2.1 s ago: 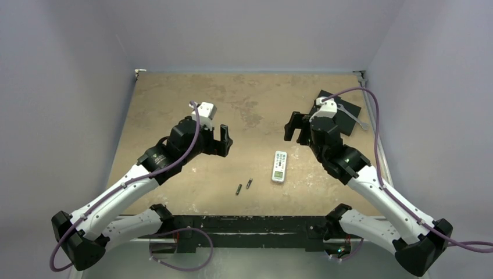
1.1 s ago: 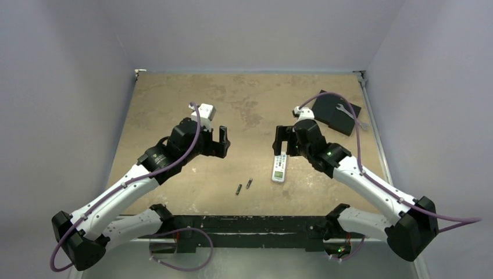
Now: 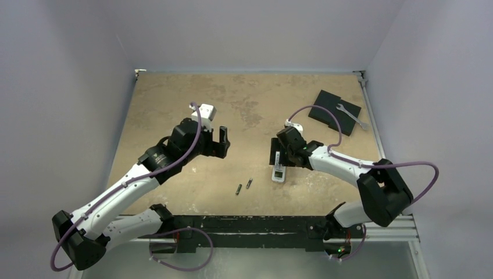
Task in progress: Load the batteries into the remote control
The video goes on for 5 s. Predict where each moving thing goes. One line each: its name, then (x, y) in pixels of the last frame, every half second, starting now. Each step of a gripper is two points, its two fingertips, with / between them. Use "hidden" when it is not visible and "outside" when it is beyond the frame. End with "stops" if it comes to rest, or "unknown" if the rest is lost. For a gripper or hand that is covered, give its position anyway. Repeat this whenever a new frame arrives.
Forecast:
white remote control: (280, 166) (280, 166) (279, 165) (277, 159) (272, 153) (263, 147) (254, 145) (251, 147) (253, 149) (249, 150) (247, 153)
robot's left gripper: (206, 136)/(229, 143) (205, 136)/(229, 142) (205, 136)/(229, 142) (210, 139)/(233, 145) (226, 154)/(245, 157) (240, 157)/(255, 158) (248, 155)/(258, 155) (252, 154)/(254, 154) (252, 156)/(255, 155) (248, 157)/(249, 157) (247, 161)/(247, 160)
robot's right gripper: (272, 161)/(292, 162) (272, 160)/(288, 161) (274, 159)/(286, 160) (271, 152)/(283, 153) (266, 146)/(278, 147) (257, 139)/(268, 140) (247, 137)/(258, 138) (247, 137)/(257, 139) (247, 137)/(260, 138) (252, 136)/(267, 132) (257, 157)/(267, 140)

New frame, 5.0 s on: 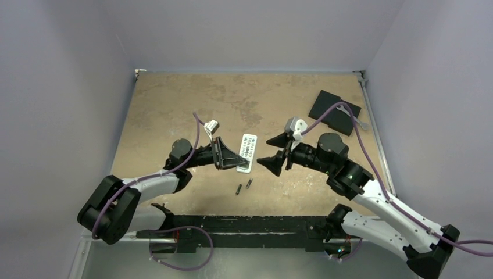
white remote control: (246, 153) (244, 158) (243, 162) (242, 163) (240, 165) (240, 164) (242, 163) (250, 159) (256, 158) (254, 152) (250, 156)
robot's left gripper: (246, 161)/(246, 160) (244, 166)/(243, 164) (242, 170)/(241, 167) (241, 171)/(240, 169) (239, 173)/(238, 170) (239, 172)/(238, 170) (239, 175)/(236, 168) (238, 174)/(232, 168) (240, 158)/(240, 160) (233, 159)/(238, 162) (226, 155)/(234, 161)
robot's right gripper: (257, 159)/(267, 141) (253, 178)/(255, 155) (254, 175)/(253, 154) (249, 170)/(246, 154) (246, 163)/(243, 152) (243, 161)/(242, 155) (245, 160)/(244, 155) (254, 157)/(254, 151) (258, 160)/(259, 153) (258, 155)/(261, 148) (249, 164)/(251, 158)

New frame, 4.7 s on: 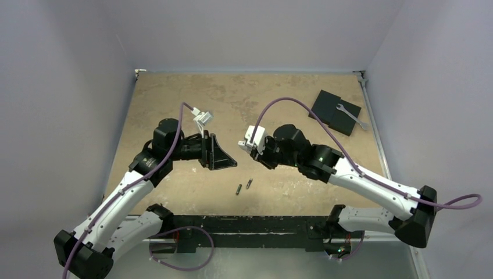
white remote control: (253, 149) (247, 161) (241, 172) (240, 177) (241, 177) (243, 171) (241, 167) (240, 163) stops
white battery cover: hidden hidden (243, 183) (244, 184) (245, 184) (247, 178) (247, 173) (246, 168) stops
robot's left gripper: (230, 158)/(237, 162) (224, 154)/(232, 161) (227, 159)/(235, 167) (233, 167)/(235, 169) (236, 166)/(237, 169) (237, 161)/(239, 163) (234, 157)/(237, 159) (233, 154)/(235, 154) stops
robot's right gripper: (254, 157)/(257, 150) (244, 172)/(246, 167) (240, 184)/(240, 180) (240, 186)/(239, 181) (242, 185)/(241, 180) (245, 178)/(247, 171) (257, 161)/(264, 151) (261, 160)/(272, 145) (250, 175)/(257, 157) (247, 170)/(255, 149) (244, 180)/(250, 159)

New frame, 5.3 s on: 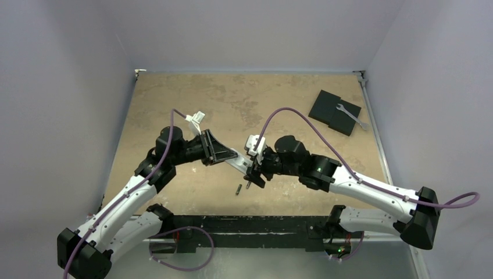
white battery cover: (248, 167) (249, 166) hidden hidden hidden hidden hidden (247, 165) (246, 163) (245, 161) (245, 157)
robot's right gripper: (244, 177)/(250, 159) (246, 173)/(252, 159) (249, 172)/(254, 158) (244, 174)/(248, 159) (245, 175)/(248, 160) (245, 176)/(248, 161) (245, 177)/(248, 162) (246, 178)/(253, 157) (249, 172)/(263, 152) (251, 156)/(266, 145) (249, 156)/(259, 150)

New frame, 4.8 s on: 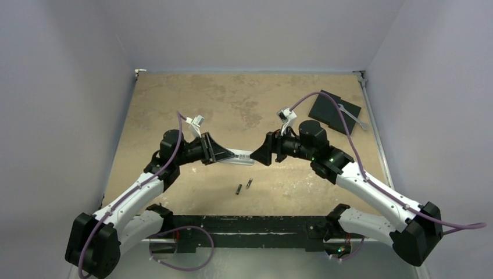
robot's right gripper: (250, 155)/(262, 148) (247, 158)/(254, 153) (247, 156)/(253, 152) (248, 156)/(254, 152) (249, 155)/(257, 152) (248, 154)/(256, 150) (245, 156)/(253, 153) (244, 157)/(252, 154) (244, 157)/(251, 153) stops

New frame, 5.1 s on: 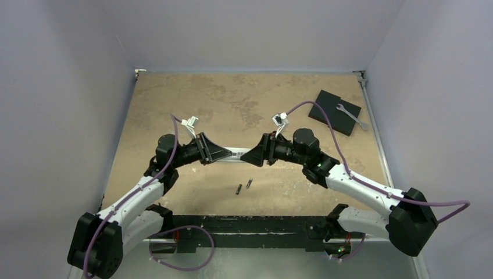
white remote control: (235, 155) (235, 156) (234, 157) (233, 159) (233, 160) (231, 161) (228, 162) (224, 163) (221, 164) (217, 167) (215, 168)
white battery cover: (243, 155) (243, 156) (242, 158) (241, 160) (241, 161) (249, 163) (257, 168) (265, 172) (271, 176) stops
robot's left gripper: (230, 153)/(232, 152) (230, 155)/(231, 153) (229, 155)/(231, 154) (229, 157)/(230, 156) (228, 159)/(230, 157) (228, 159)/(231, 158) (226, 158)/(229, 156) (224, 157)/(227, 156) (219, 163)/(222, 162) (215, 165)/(218, 164) (213, 166)/(216, 166)
robot's right gripper: (240, 158)/(248, 155) (240, 159)/(248, 156) (240, 160)/(248, 156) (239, 160)/(246, 157) (238, 163)/(247, 160) (238, 165)/(247, 162) (239, 165)/(248, 162) (245, 166)/(256, 162) (243, 176)/(254, 169) (246, 181)/(255, 175) (249, 180)/(256, 174)

